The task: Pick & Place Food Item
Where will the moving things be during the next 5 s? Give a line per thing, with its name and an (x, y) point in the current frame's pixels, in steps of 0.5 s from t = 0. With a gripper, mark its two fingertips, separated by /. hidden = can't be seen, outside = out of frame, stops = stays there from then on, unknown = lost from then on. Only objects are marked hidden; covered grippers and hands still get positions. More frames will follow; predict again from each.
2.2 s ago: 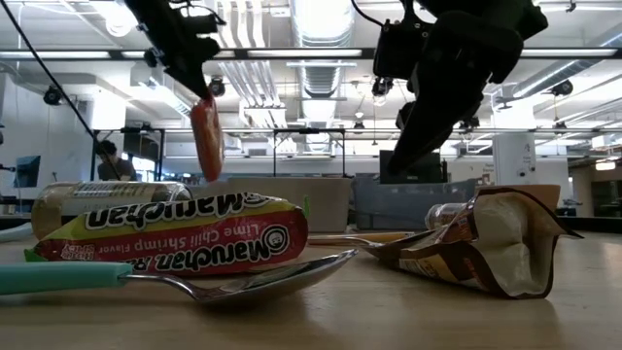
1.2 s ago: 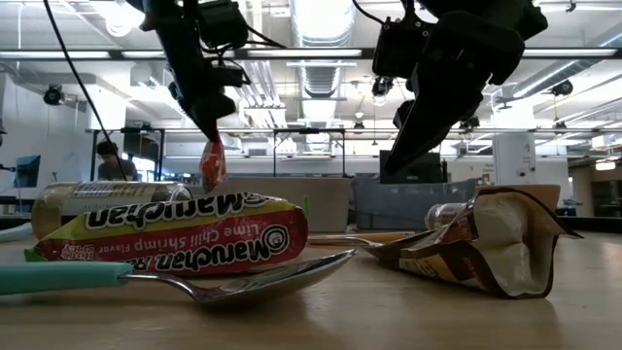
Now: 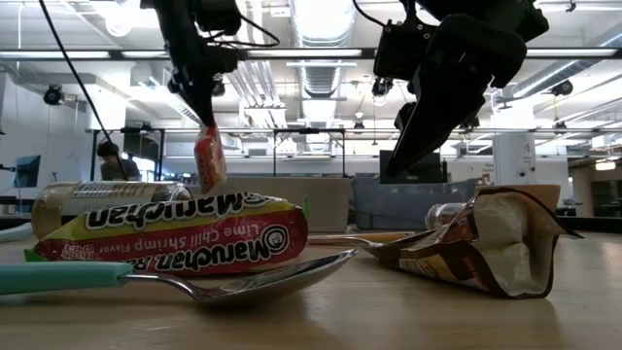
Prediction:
red snack packet: (210, 160) (213, 175) (216, 182) stops
robot's left gripper: (209, 126)/(209, 126) (212, 149)/(212, 149) (226, 157)/(226, 157) (230, 163)/(230, 163) (231, 163)/(234, 163) (229, 161)/(237, 160) (226, 155)/(235, 154) (203, 104)/(207, 99) (173, 78)/(163, 72) (78, 144)/(90, 148) (36, 194)/(55, 197)

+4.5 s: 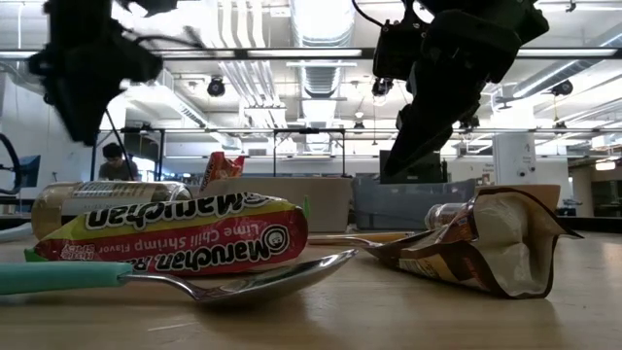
robot's left gripper: (78, 144)/(90, 148) (36, 194)/(55, 197) (46, 197)/(62, 199) (46, 190)/(43, 190) (22, 201)/(24, 208) (27, 218)/(30, 225) (2, 239)/(10, 245) (11, 244)/(13, 245) (60, 229)/(61, 229) (113, 185)/(115, 185) (181, 126)/(182, 124)
robot's right gripper: (394, 160)/(388, 175) (395, 161)/(388, 175) (395, 161)/(387, 175) (394, 160)/(386, 174) (392, 156)/(384, 171) (393, 155)/(385, 171) (393, 155)/(384, 170) (393, 155)/(384, 170) (393, 155)/(384, 170) (384, 147)/(376, 164) (299, 39)/(304, 73)

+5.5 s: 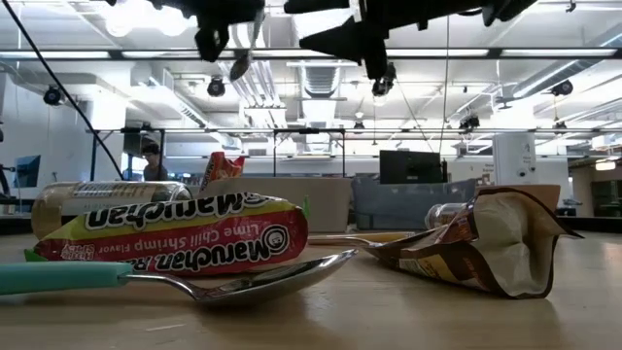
grey-handled spoon: (252, 41) (271, 30) (278, 20) (286, 20) (293, 24) (300, 38) (353, 87) (393, 138) hidden hidden hidden
robot's left gripper: (263, 12)/(263, 8) (281, 2)/outside outside outside outside outside (275, 36)/(273, 1) (262, 63)/(261, 32) (261, 68)/(262, 39) stops
robot's right gripper: (284, 15)/(299, 46) outside/(288, 21) outside/(288, 25) outside/(284, 16) (279, 8)/(280, 10) (283, 35)/(285, 37) (342, 93)/(343, 93) (384, 141)/(385, 141) (399, 186)/(400, 185) (413, 215)/(414, 215) (410, 228)/(411, 228)

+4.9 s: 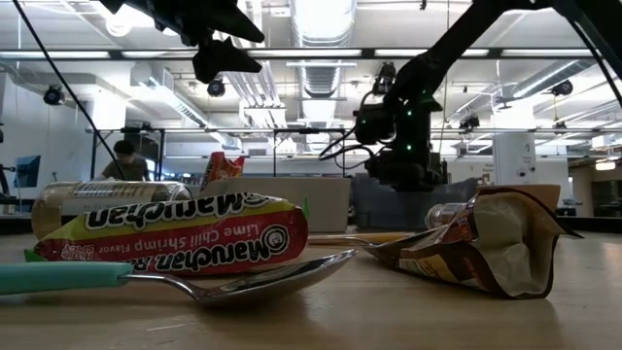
robot's right gripper: (410, 227)/(411, 226) (402, 225)/(404, 225) (402, 225)/(404, 225) (404, 226)/(406, 225) (425, 226)/(427, 225) (416, 204)/(418, 203) (414, 202)/(417, 201) (406, 191)/(409, 192) (390, 145)/(392, 147) (381, 112)/(384, 118) (375, 89)/(380, 113)

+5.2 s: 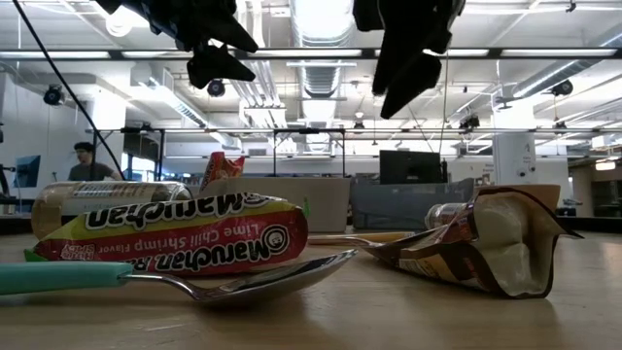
yellow-handled spoon: (391, 238) (391, 238) (391, 238) (392, 234) (394, 222) (397, 211) (397, 131) (405, 148) (409, 172) (409, 188) (406, 202)
robot's right gripper: (378, 92)/(385, 118) (393, 169)/(391, 173) (411, 225)/(393, 213) (416, 246)/(397, 231) (415, 246)/(409, 243) (407, 215)/(407, 214) (394, 124)/(394, 124) (405, 155)/(406, 155) (413, 181)/(414, 181) (402, 206)/(403, 206) (400, 217)/(401, 217)

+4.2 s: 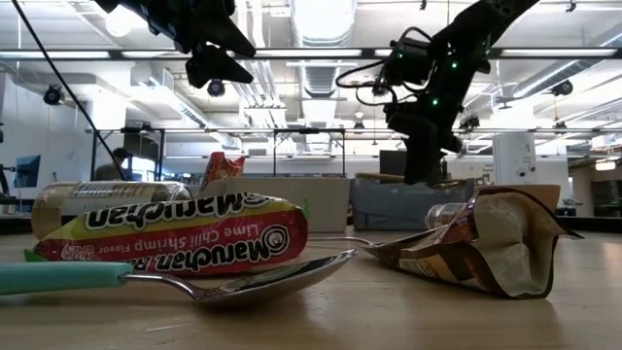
yellow-handled spoon: (410, 180) (408, 194) (405, 207) (404, 214) stops
robot's right gripper: (407, 185)/(408, 185) (400, 213)/(400, 213) (400, 218)/(402, 218) (396, 219)/(404, 218) (396, 219)/(405, 218) (401, 207)/(411, 204) (421, 162)/(436, 165) (457, 158)/(474, 161) (448, 200)/(467, 197) (454, 221)/(473, 217) (453, 227)/(464, 223)

